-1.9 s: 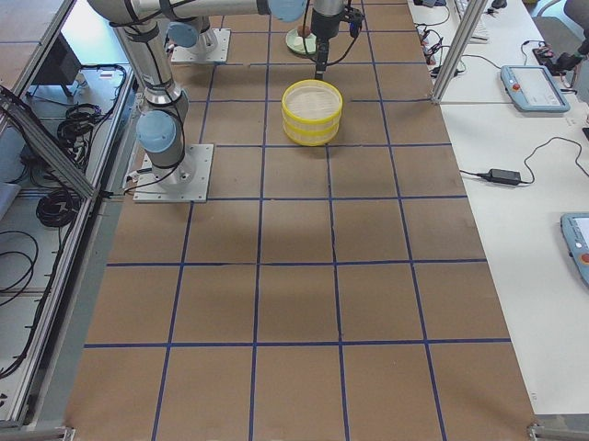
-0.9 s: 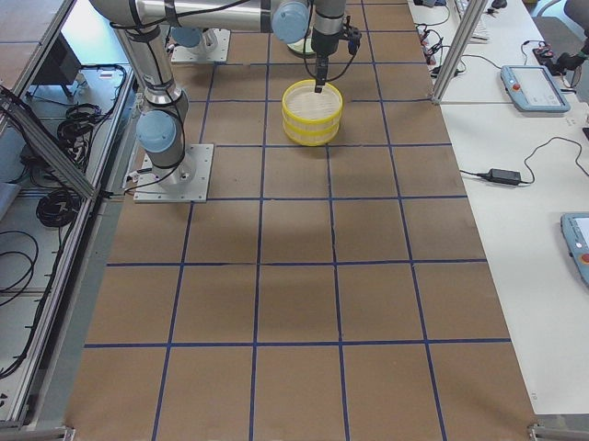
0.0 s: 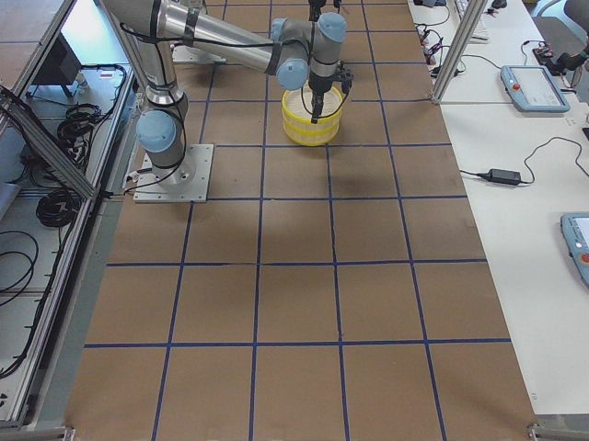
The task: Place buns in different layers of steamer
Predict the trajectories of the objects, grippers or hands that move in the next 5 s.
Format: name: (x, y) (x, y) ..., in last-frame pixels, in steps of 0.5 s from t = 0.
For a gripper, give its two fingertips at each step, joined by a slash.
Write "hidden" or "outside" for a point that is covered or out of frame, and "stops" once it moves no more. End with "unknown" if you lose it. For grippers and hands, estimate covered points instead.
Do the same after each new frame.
yellow steamer layer: (312, 105) (312, 105) (312, 105) (313, 104) (314, 102) (313, 104) (309, 112) (305, 121) (302, 126) (303, 125) (306, 122)
robot's left gripper: (309, 20)/(310, 32) (300, 30)/(301, 41) (296, 33)/(297, 44) (295, 34)/(296, 44) (297, 38)/(297, 40) (302, 32)/(302, 34) (311, 35)/(312, 37) (315, 63)/(316, 64) (319, 87)/(320, 88) (317, 84)/(322, 91) (317, 73)/(325, 82)
robot's right gripper: (314, 104)/(314, 122) (313, 110)/(313, 127) (311, 118)/(310, 130) (311, 123)/(311, 126) (312, 123)/(312, 124) (316, 118)/(316, 120) (315, 123)/(315, 125) (308, 137)/(308, 139) (304, 146)/(305, 148) stops

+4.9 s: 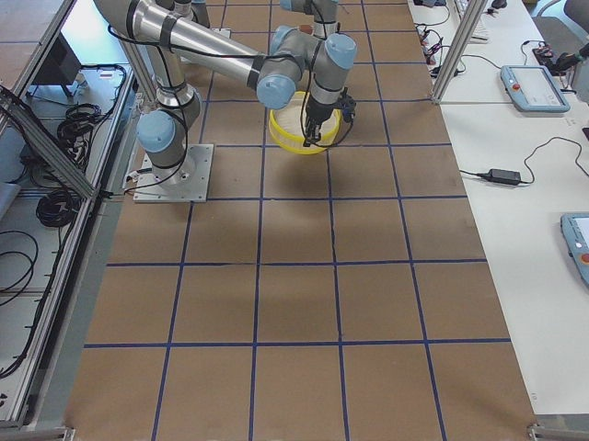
yellow steamer layer: (305, 124) (311, 113) (317, 103) (317, 100) (314, 102) stops
brown bun: (305, 31) hidden hidden hidden (305, 31) (305, 31) (306, 29) (308, 27) (310, 24) (313, 13) hidden
robot's left gripper: (316, 77)/(324, 86) (323, 47)/(328, 58) (317, 23)/(319, 35) (310, 19)/(311, 30) (305, 20)/(305, 31) (304, 24)/(304, 34) (305, 26)/(305, 30) (306, 25)/(306, 25) (308, 20)/(308, 21) (312, 8)/(312, 9) (314, 23)/(314, 24)
robot's right gripper: (306, 143)/(307, 145) (315, 128)/(315, 130) (320, 117)/(320, 118) (313, 121)/(313, 123) (312, 120)/(311, 122) (312, 121)/(312, 123) (312, 122)/(312, 123) (313, 122)/(312, 124) (311, 125)/(311, 127) (311, 124)/(311, 127) (315, 114)/(314, 127)

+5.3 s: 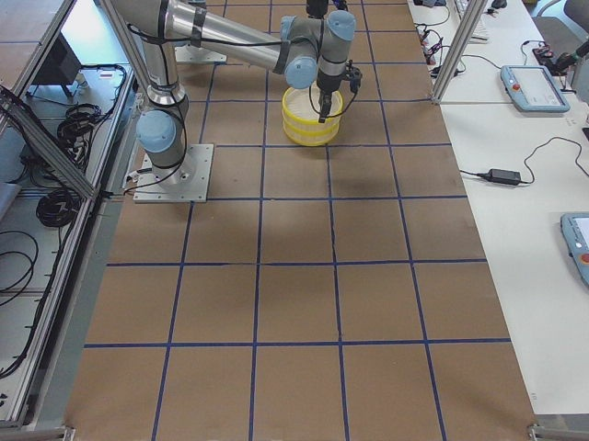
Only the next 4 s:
robot's left gripper: (313, 47)/(313, 47) (313, 74)/(314, 75) (310, 72)/(315, 77) (315, 52)/(323, 61) (318, 11)/(322, 21) outside stops
robot's right gripper: (322, 103)/(321, 121) (323, 93)/(322, 111) (322, 79)/(321, 99) (322, 74)/(321, 93) (321, 72)/(320, 91) stops

